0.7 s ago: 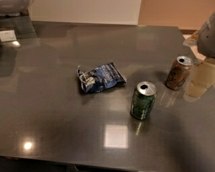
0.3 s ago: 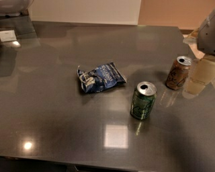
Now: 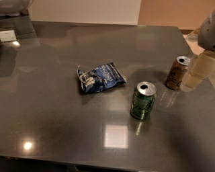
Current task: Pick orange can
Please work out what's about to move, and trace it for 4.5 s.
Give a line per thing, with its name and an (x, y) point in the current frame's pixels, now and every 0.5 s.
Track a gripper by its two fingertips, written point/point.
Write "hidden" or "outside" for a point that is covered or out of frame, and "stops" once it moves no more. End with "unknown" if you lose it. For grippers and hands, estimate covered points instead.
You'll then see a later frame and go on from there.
orange soda can: (179, 73) (179, 73) (179, 73) (179, 73) (179, 73) (179, 73) (178, 73) (175, 67) (172, 60) (170, 54)
robot gripper: (184, 89)/(187, 39) (182, 81)/(189, 39) (180, 78)/(189, 41) (180, 78)/(187, 45) (180, 81)/(187, 48) (177, 77)/(181, 57) (176, 75)/(179, 60) (173, 69)/(176, 54) (171, 62)/(173, 45) (169, 56)/(172, 38)

